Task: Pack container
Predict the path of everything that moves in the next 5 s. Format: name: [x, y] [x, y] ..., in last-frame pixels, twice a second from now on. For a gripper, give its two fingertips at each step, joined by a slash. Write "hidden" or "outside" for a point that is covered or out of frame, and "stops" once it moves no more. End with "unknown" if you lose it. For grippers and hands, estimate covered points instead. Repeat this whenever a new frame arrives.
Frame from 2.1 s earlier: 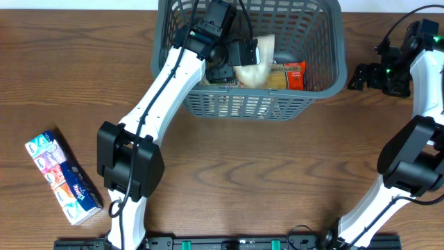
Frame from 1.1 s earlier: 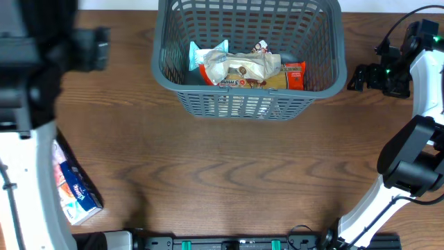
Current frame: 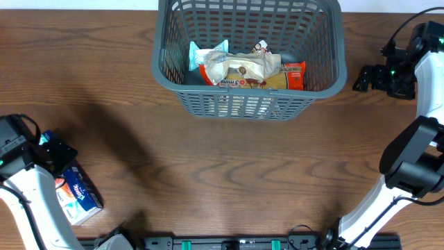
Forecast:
blue tissue multipack: [64, 177] [64, 177] [64, 177] [64, 176] [66, 174] [75, 139] [100, 64] [174, 23] [226, 21] [222, 51] [223, 57]
robot's left gripper: [36, 190]/[62, 157] [42, 185]/[72, 158] [44, 184]/[73, 159] [44, 188]/[71, 162] [63, 176]/[73, 167] [84, 144]/[91, 136] [94, 20]/[109, 20] outside [231, 16]/[235, 28] [224, 53]/[228, 63] [210, 48]/[225, 78]

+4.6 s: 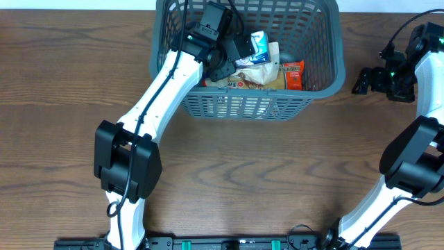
robot's left gripper: [223, 57]/[227, 67] [208, 47]/[224, 77] [205, 16]/[224, 48] outside/[143, 6] [1, 44]/[53, 34] [50, 89]/[94, 80] [121, 131]/[160, 140] [96, 138]/[143, 148] [104, 142]/[146, 146] [102, 139]/[144, 141] [100, 141]/[143, 143]
robot's right gripper: [355, 91]/[386, 98] [355, 91]/[386, 98] [355, 90]/[387, 96] [369, 59]/[404, 64] [376, 46]/[423, 47] [362, 103]/[412, 104] [336, 162]/[378, 165] [343, 162]/[392, 161] [336, 156]/[381, 155] stops

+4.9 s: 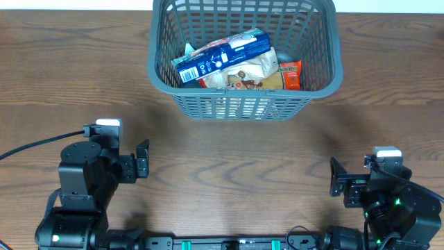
robot's left gripper: [100, 141]/[143, 143] [100, 141]/[143, 143] [101, 142]/[143, 143] [101, 141]/[143, 143] [101, 141]/[143, 143] [101, 141]/[143, 143] [101, 141]/[143, 143] [99, 138]/[141, 140] [105, 133]/[145, 134] [111, 139]/[150, 142] [106, 141]/[145, 141]
robot's right gripper: [335, 159]/[379, 157] [329, 163]/[374, 158] [304, 150]/[344, 136] [298, 148]/[335, 135] [309, 144]/[348, 137] stops

